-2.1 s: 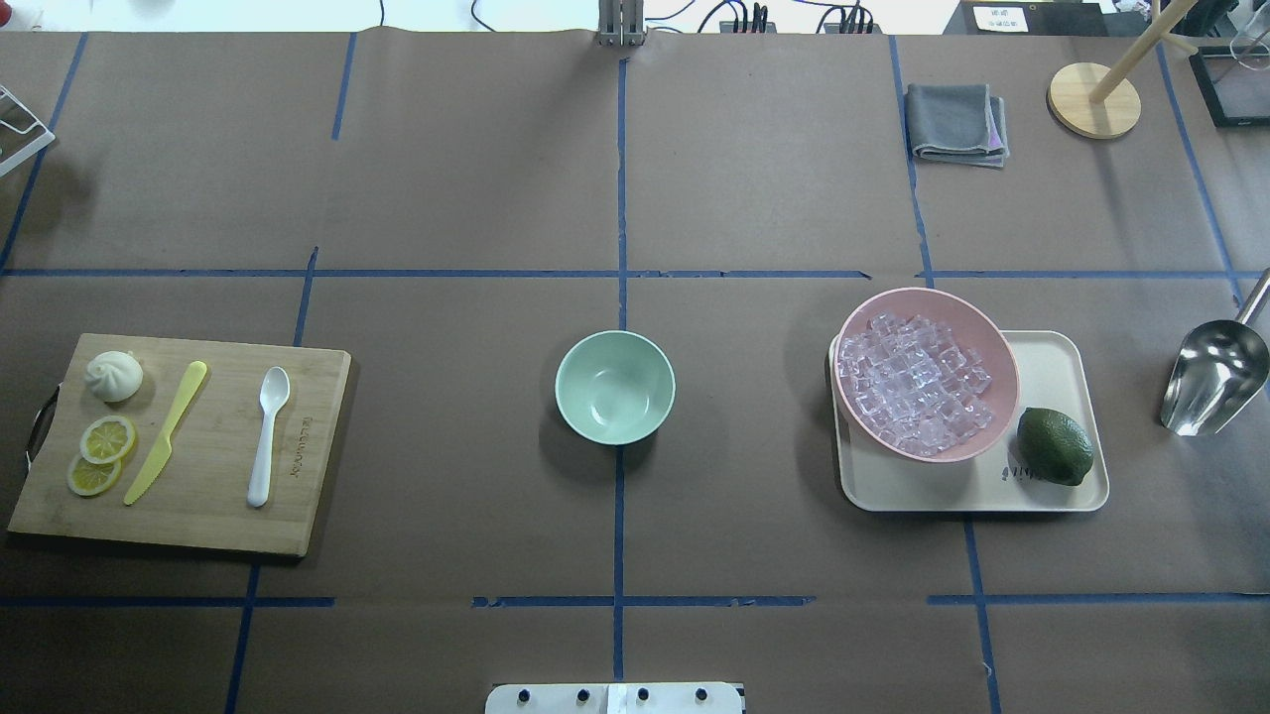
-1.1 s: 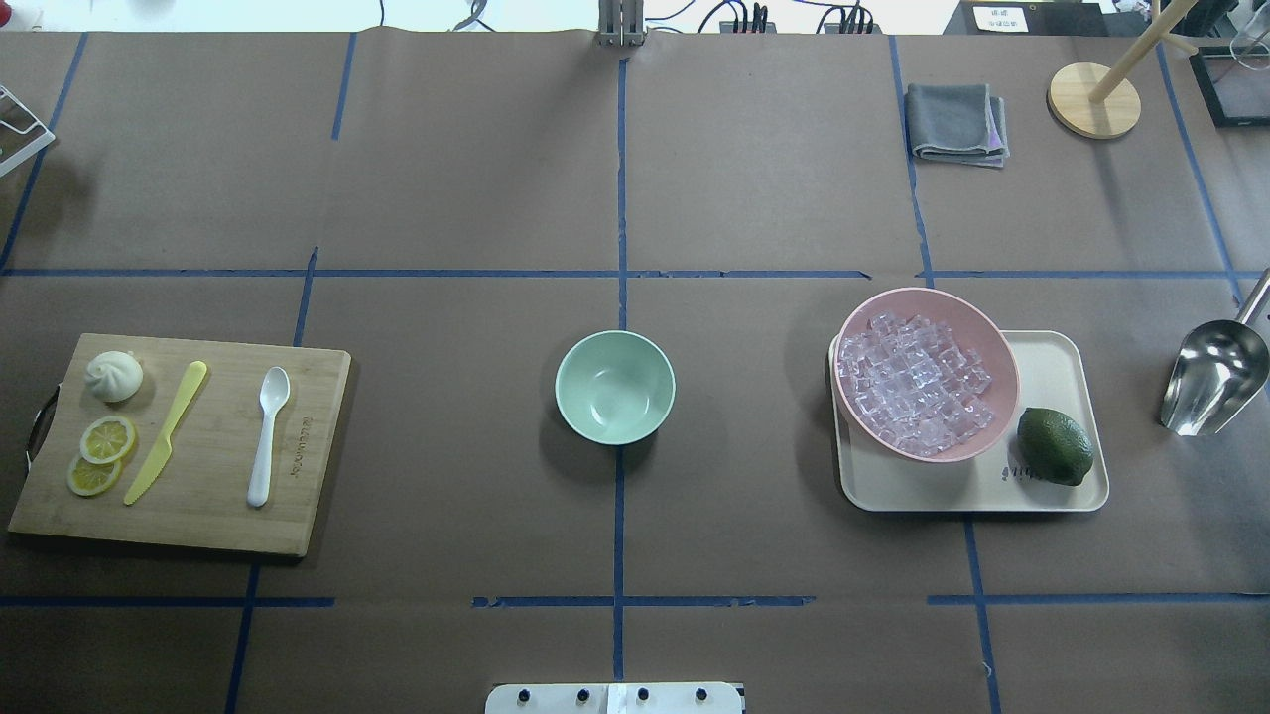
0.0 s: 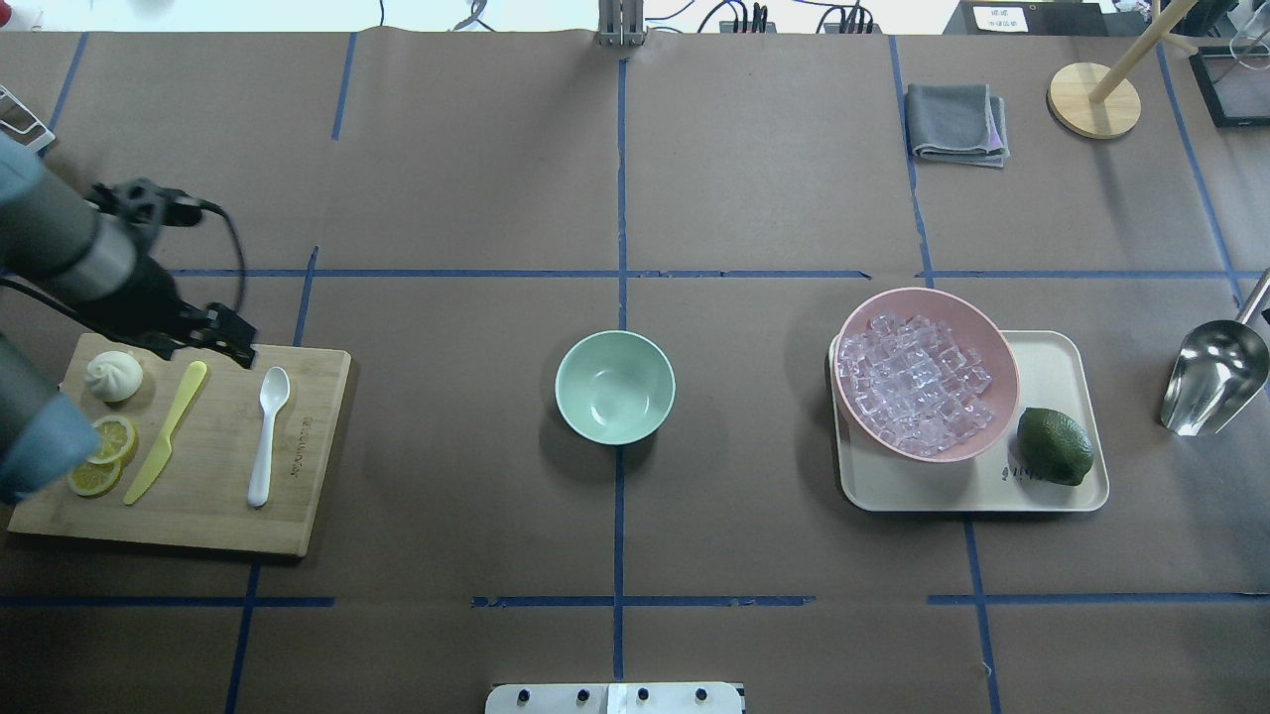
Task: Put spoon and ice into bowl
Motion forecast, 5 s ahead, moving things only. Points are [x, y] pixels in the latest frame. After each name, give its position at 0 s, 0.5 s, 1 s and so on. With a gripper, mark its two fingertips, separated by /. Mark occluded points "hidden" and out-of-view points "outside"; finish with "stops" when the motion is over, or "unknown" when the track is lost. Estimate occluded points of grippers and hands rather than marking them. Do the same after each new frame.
white plastic spoon: [268, 432] [268, 432] [268, 432] [268, 432] [268, 432] [268, 432] [261, 434] [272, 439] [357, 420] [456, 420] [587, 411]
robot's left gripper: [168, 351]/[241, 359] [245, 390]/[320, 397] [236, 409]/[306, 414] [235, 418]/[302, 422] [240, 421]/[296, 424] [248, 425]/[286, 426] [257, 429]/[268, 429] [266, 434]/[277, 435] [350, 413]/[361, 413] [485, 417]/[496, 417] [584, 407]/[595, 408]

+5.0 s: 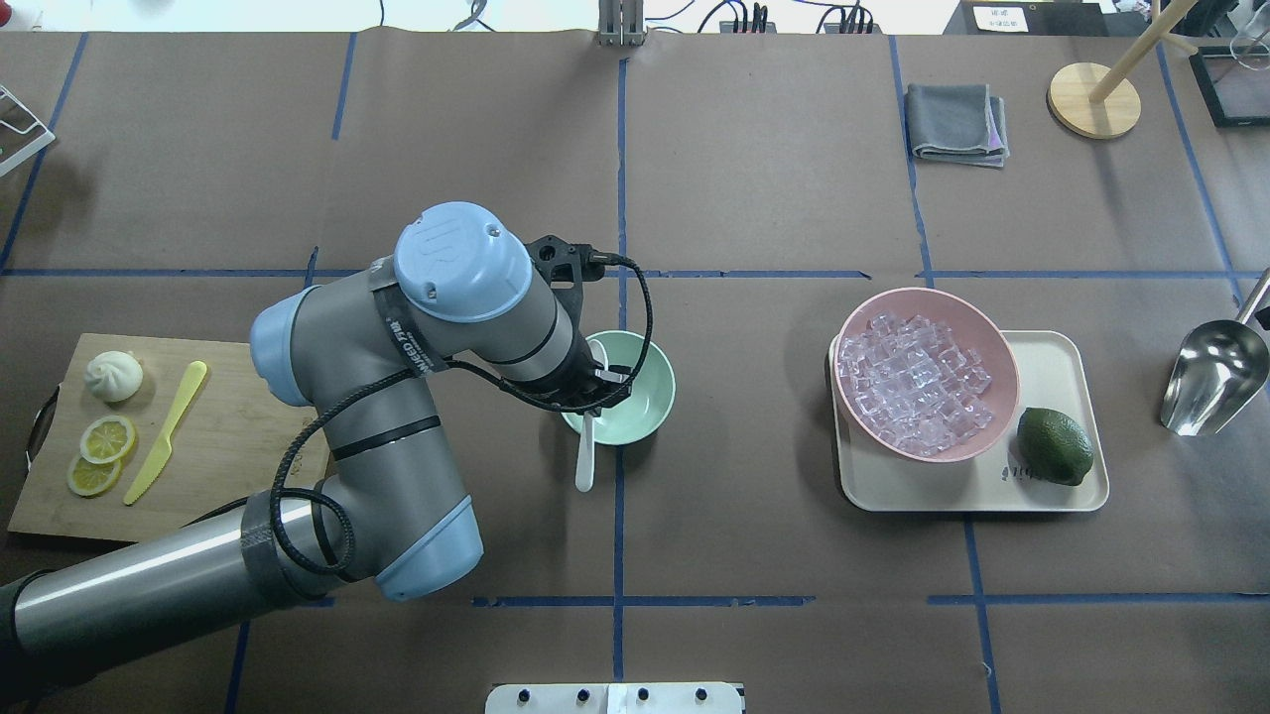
white plastic spoon: [589, 411] [611, 405] [616, 408] stops
clear ice cube: [895, 377] [895, 377] [895, 377] [895, 377] [895, 377] [895, 377] [895, 377] [895, 377] [895, 377] [894, 375] [856, 368]
robot's left gripper: [585, 407]/[596, 408] [608, 399]/[619, 399] [606, 388]/[622, 389] [595, 373]/[639, 375] [505, 327]/[552, 327] [358, 300]/[410, 308] [277, 296]/[328, 307] stops
robot's right gripper: [1254, 325]/outside [1254, 326]/outside [1254, 326]/outside [1248, 318]/outside [1155, 283]/[1213, 277] [1023, 283]/[1086, 294] [910, 334]/[983, 340] [880, 375]/[948, 368] [887, 379]/[950, 365] [899, 376]/[928, 369] [870, 361]/[891, 357]

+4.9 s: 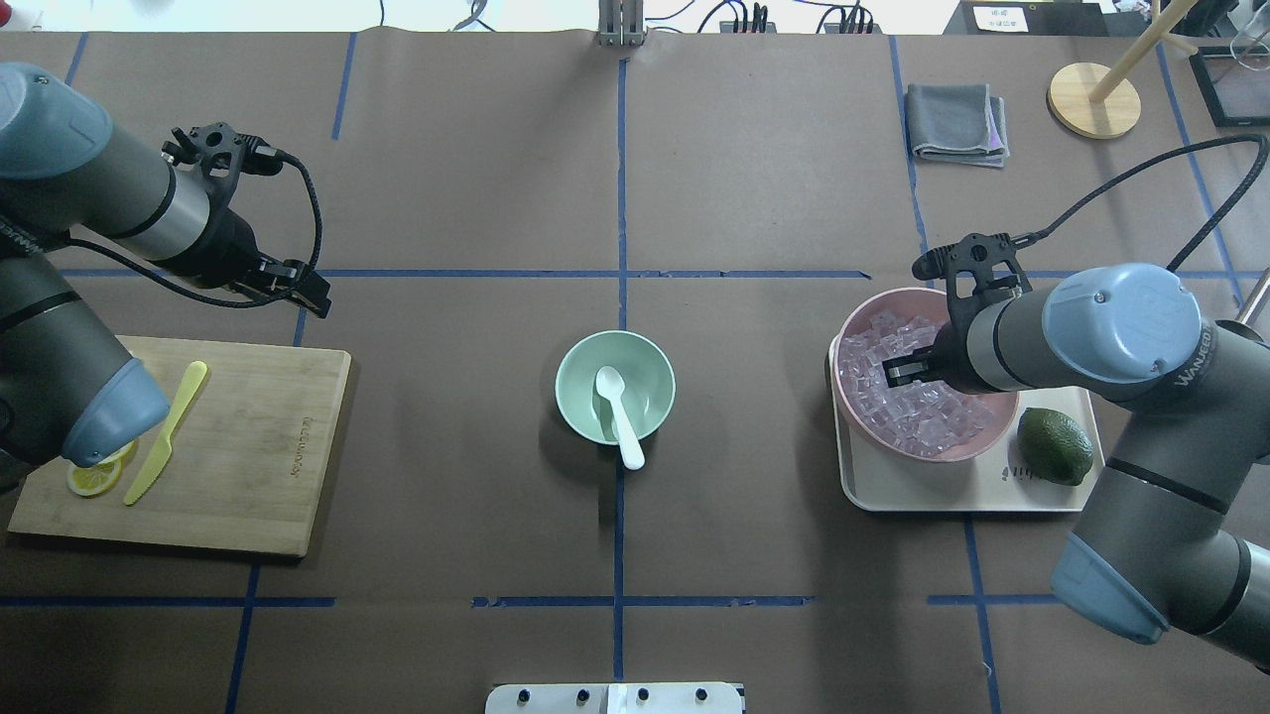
clear ice cube: [891, 371] [760, 361] [653, 365] [598, 372] [581, 373] [577, 373] hidden [611, 371] stops
robot's left gripper: [269, 297]/[325, 310] [270, 296]/[326, 308] [268, 295]/[326, 308] [268, 294]/[327, 307] [260, 298]/[320, 311] [258, 299]/[319, 312] [240, 291]/[301, 305] [89, 245]/[149, 270] outside outside outside
robot's right gripper: [890, 370]/[911, 365] [774, 351]/[796, 349] [643, 374]/[665, 377] [615, 379]/[636, 382] [606, 381]/[627, 384] [584, 377]/[646, 385] [655, 344]/[731, 356] [866, 333]/[942, 334] [1112, 312]/[1182, 297] outside outside

